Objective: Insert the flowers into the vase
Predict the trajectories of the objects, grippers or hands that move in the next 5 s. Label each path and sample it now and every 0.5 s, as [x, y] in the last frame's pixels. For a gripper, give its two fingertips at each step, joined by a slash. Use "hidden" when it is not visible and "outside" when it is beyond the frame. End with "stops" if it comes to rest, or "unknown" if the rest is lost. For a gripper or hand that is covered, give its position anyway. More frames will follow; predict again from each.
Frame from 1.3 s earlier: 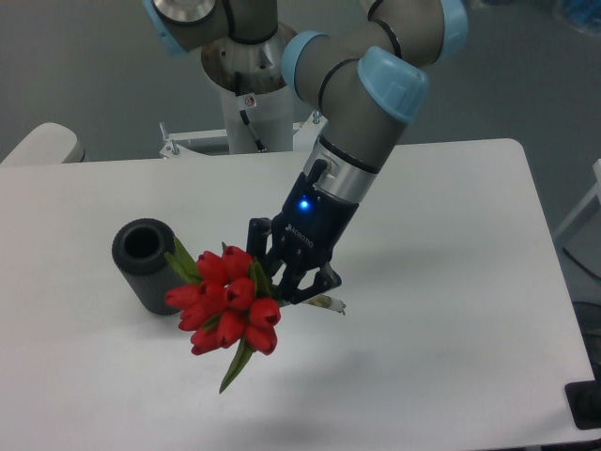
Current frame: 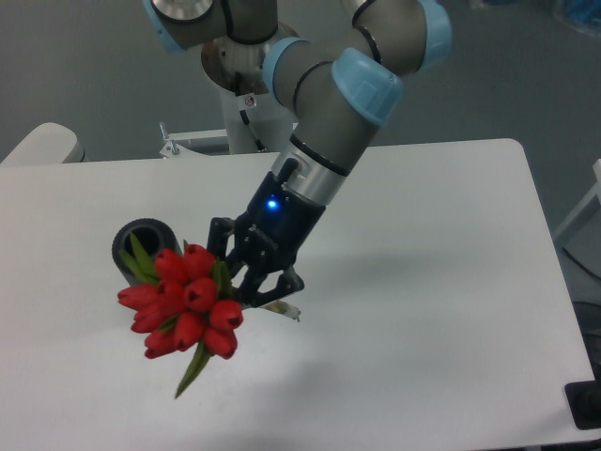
red tulip bouquet: [188, 304] [140, 271] [107, 218] [82, 158] [66, 119] [59, 120] [60, 145] [63, 174] [75, 205] [86, 219] [104, 224]
gripper: [222, 319]/[212, 310] [162, 298]/[153, 287] [120, 256]/[112, 244] [99, 198]/[91, 186] [80, 160]/[73, 150] [79, 161]/[73, 151] [71, 180]/[66, 169] [82, 207]/[76, 197] [92, 234]/[88, 224] [105, 245]/[100, 234] [123, 251]/[115, 235]

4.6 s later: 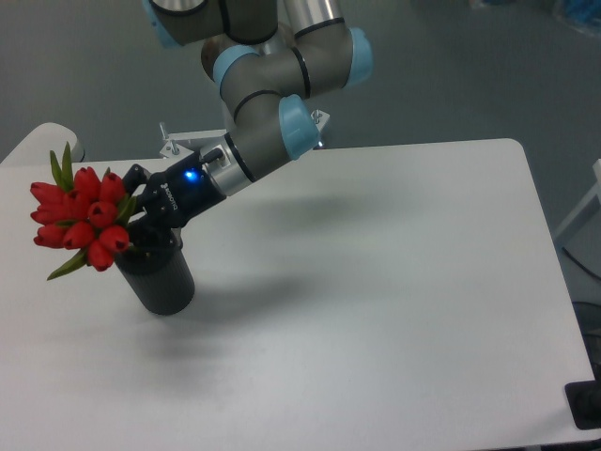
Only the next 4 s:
red tulip bouquet: [88, 221] [108, 224] [119, 227] stops
gripper: [106, 246]/[101, 234] [127, 253]/[118, 234] [145, 261]/[123, 221] [169, 265]/[139, 215] [207, 260]/[172, 216] [290, 252]/[248, 219] [355, 239]/[305, 214] [401, 219]/[364, 186] [435, 200]/[406, 161]

